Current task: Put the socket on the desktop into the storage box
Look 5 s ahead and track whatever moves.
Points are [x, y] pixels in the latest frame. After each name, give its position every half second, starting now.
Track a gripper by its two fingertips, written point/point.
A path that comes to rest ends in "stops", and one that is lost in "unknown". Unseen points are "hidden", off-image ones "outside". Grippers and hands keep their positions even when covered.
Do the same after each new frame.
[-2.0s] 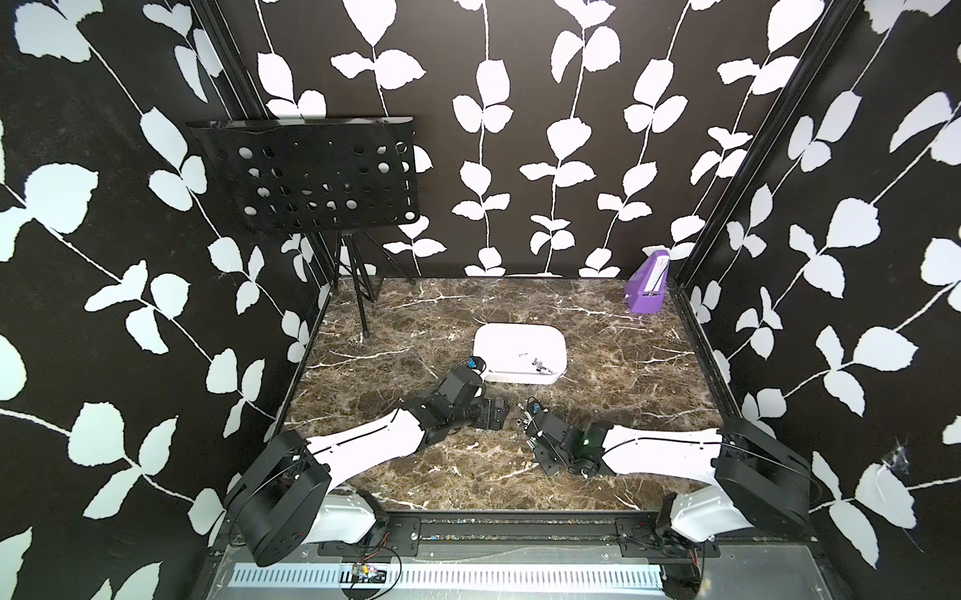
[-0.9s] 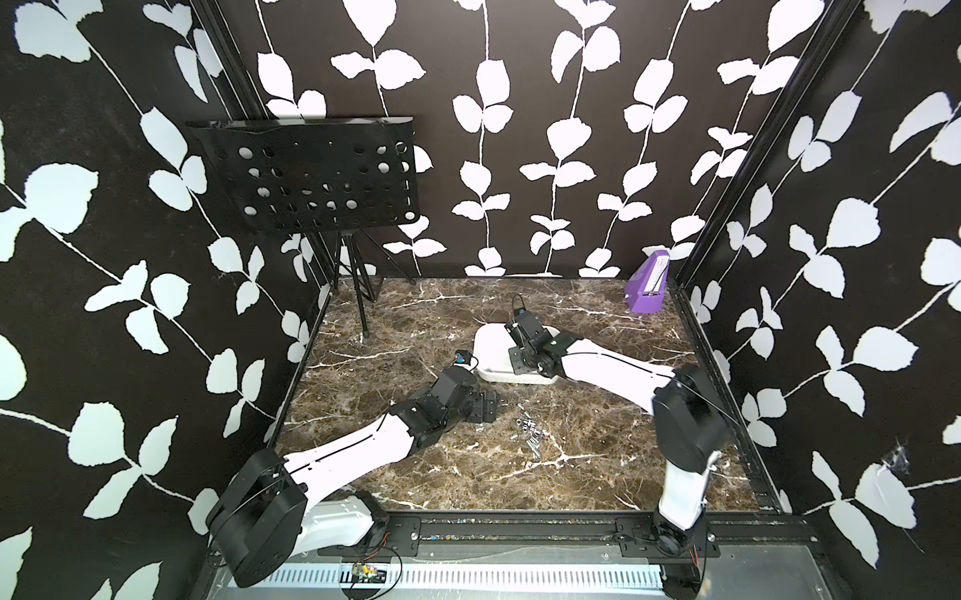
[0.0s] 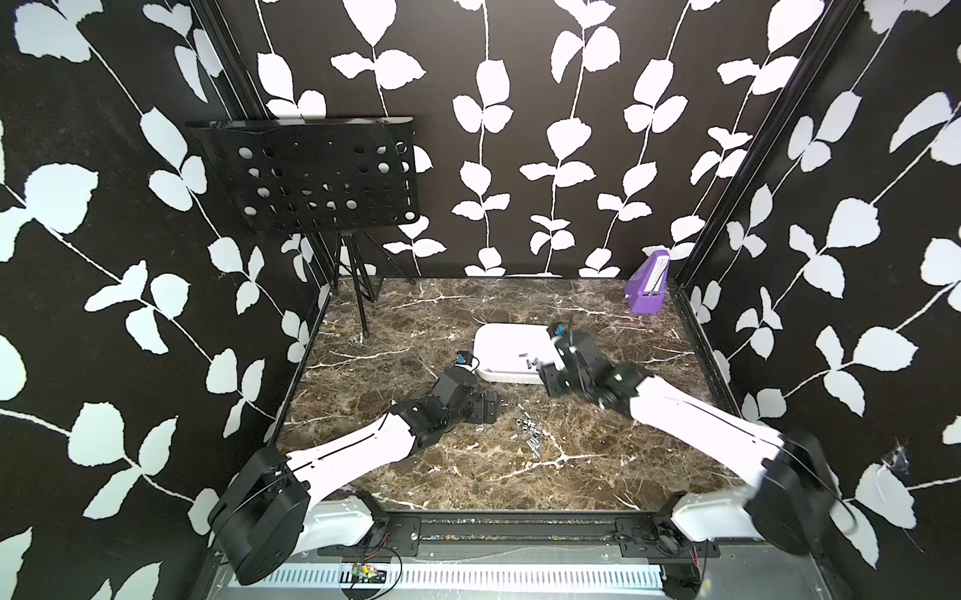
robot's right gripper: [537, 373]/[551, 370] [549, 433]/[564, 426] [538, 444]/[552, 436] [532, 441]/[542, 434] [531, 440]/[540, 435] [533, 438]/[542, 433] [536, 439]/[545, 434] [540, 433]/[545, 430] [554, 405]/[560, 403] [530, 351]/[536, 350] [517, 353]/[527, 352]

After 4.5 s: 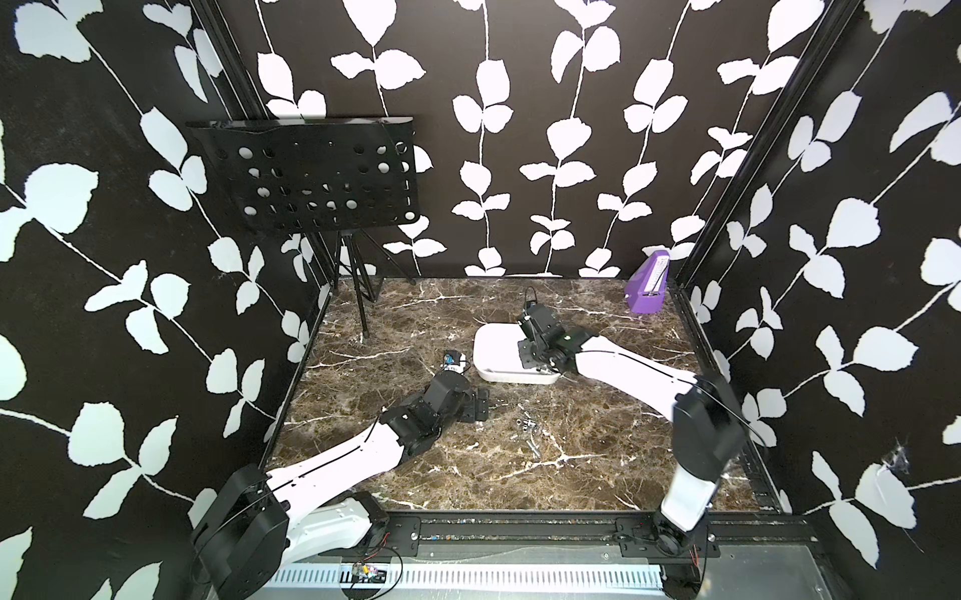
robot's left gripper: [452, 390]/[487, 392] [450, 391]/[486, 394] [449, 390]/[485, 393] [446, 386]/[483, 390] [466, 397]/[498, 405] [472, 412]/[503, 421] stops
robot's right gripper: [528, 351]/[534, 349] [516, 353]/[527, 352] [524, 347]/[540, 345] [563, 393]/[588, 388] [549, 432]/[568, 423] [543, 443]/[559, 433] [538, 441]/[554, 431] [534, 440]/[549, 431] [531, 439]/[544, 431] stops

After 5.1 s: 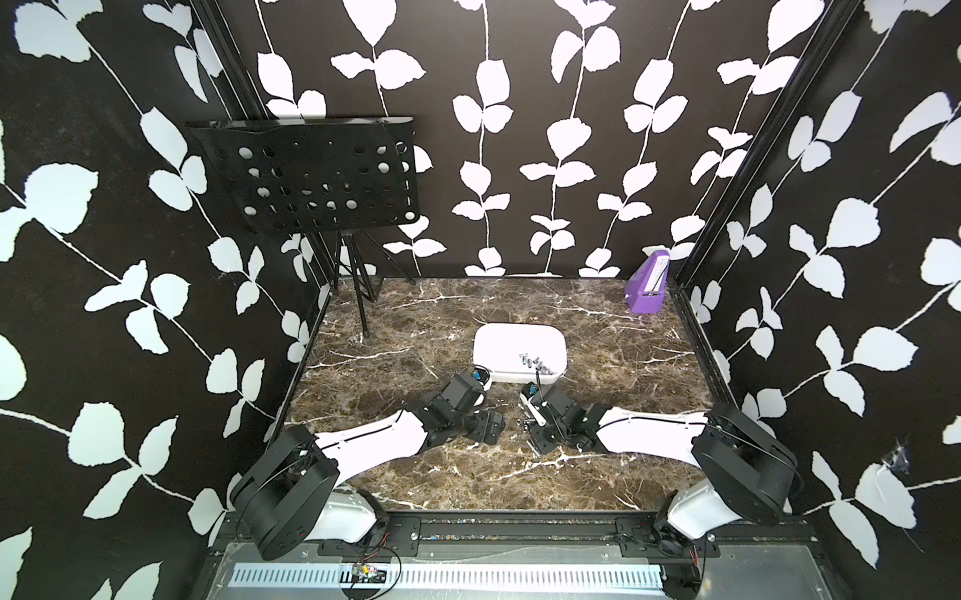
robot's right gripper: [530, 435]/[536, 431] [532, 436]/[535, 434] [540, 434]/[543, 432] [545, 405]/[548, 404] [526, 354]/[529, 354] [519, 352]/[532, 351] [551, 396]/[566, 392] [539, 422]/[554, 415] [535, 433]/[550, 424] [531, 432]/[546, 423] [526, 427]/[540, 419]

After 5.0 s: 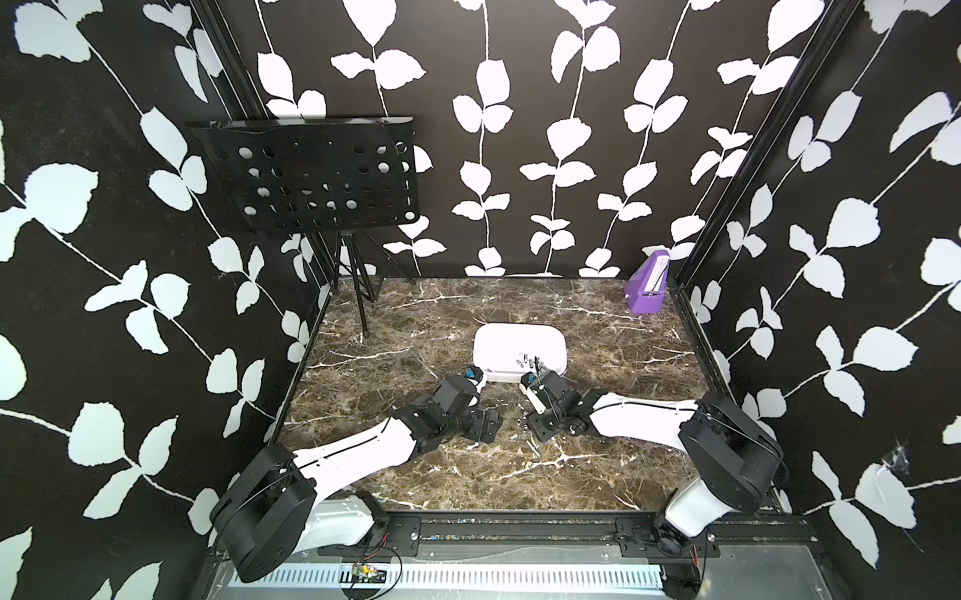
robot's right gripper: [526, 427]/[540, 419] [525, 425]/[536, 419] [525, 425]/[532, 421] [528, 426]/[532, 424] [539, 416]/[543, 414] [537, 370]/[541, 369] [524, 359]/[531, 359] [540, 366]/[552, 365] [584, 437]/[606, 436] [588, 470]/[607, 468] [589, 483]/[600, 481]

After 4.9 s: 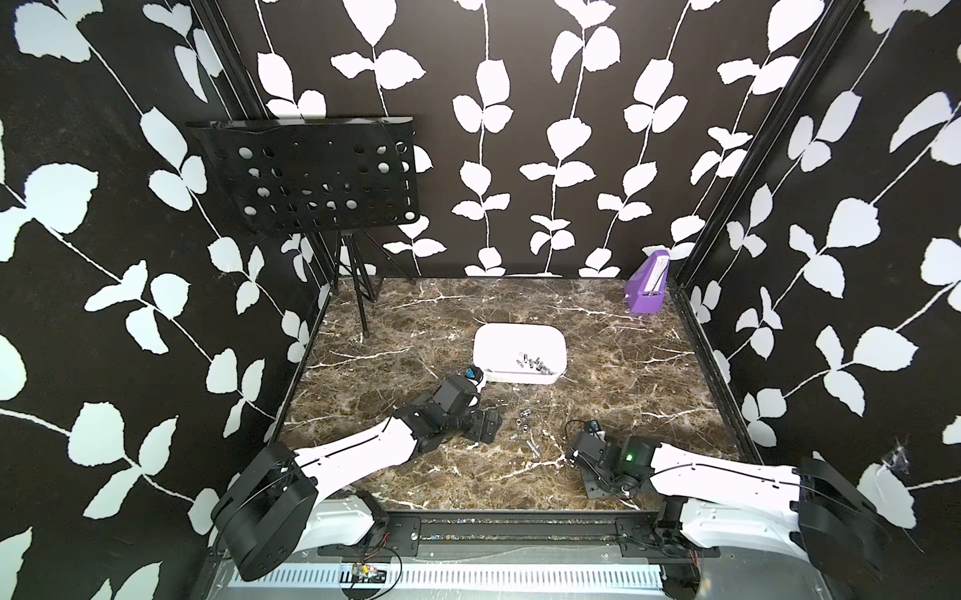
robot's right gripper: [589, 483]/[601, 481] [588, 484]/[592, 483] [587, 479]/[590, 479] [543, 391]/[545, 391] [523, 355]/[525, 355] [524, 352]/[537, 351] [548, 415]/[562, 410] [529, 419]/[542, 412] [522, 416]/[536, 410] stops

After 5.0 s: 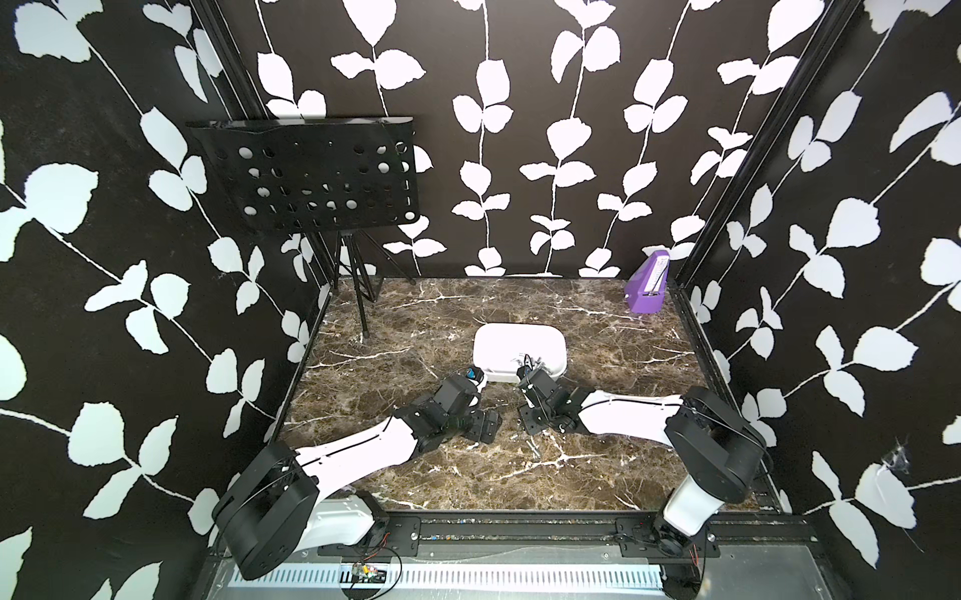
robot's right gripper: [519, 418]/[534, 412] [521, 417]/[531, 413] [524, 415]/[529, 413] [542, 389]/[547, 388] [530, 333]/[535, 333] [523, 348]/[530, 347] [532, 348]/[545, 347] [547, 429]/[561, 421] [533, 450]/[546, 441] [528, 451]/[536, 445] [530, 452]/[537, 446]

